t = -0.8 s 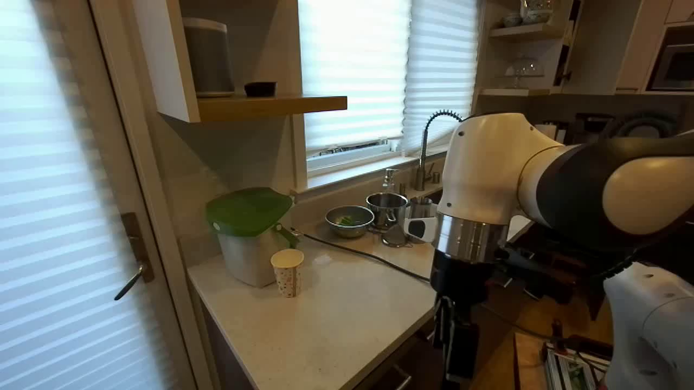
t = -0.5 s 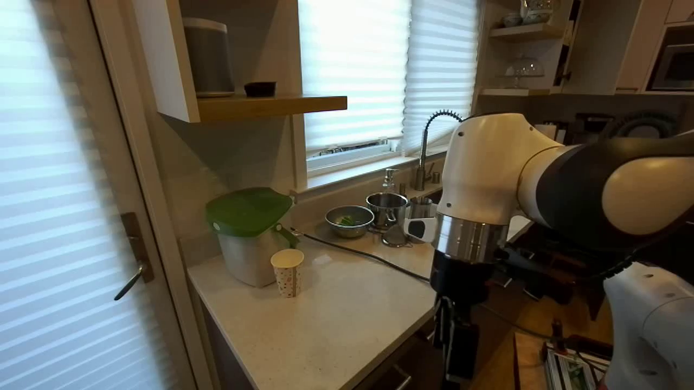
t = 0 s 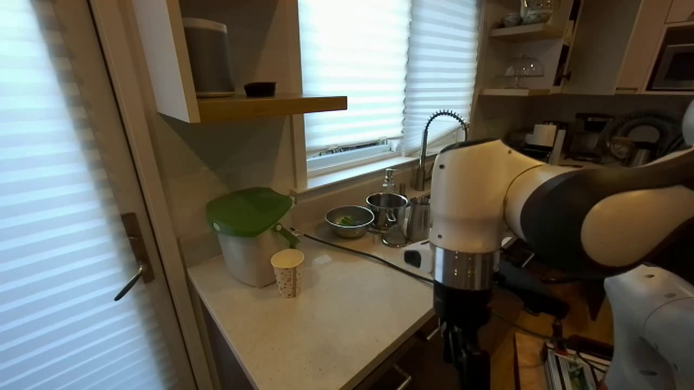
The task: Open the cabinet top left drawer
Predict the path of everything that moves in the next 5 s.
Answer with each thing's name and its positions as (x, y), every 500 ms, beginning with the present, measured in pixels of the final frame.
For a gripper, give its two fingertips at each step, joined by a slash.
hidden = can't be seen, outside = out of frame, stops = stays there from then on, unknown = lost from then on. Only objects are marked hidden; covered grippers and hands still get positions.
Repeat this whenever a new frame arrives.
gripper: (449, 360)/outside (448, 375)/outside (441, 370)/outside (423, 372)/outside (402, 383)/outside (393, 389)/outside outside outside outside outside outside

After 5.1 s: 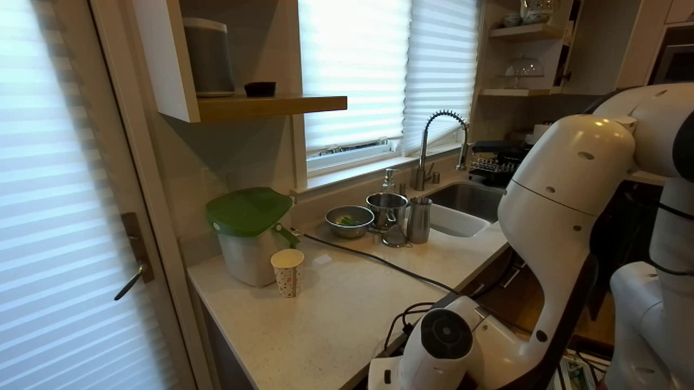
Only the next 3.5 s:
gripper: outside outside outside outside outside outside (423, 353)/outside (423, 308)/(432, 353)

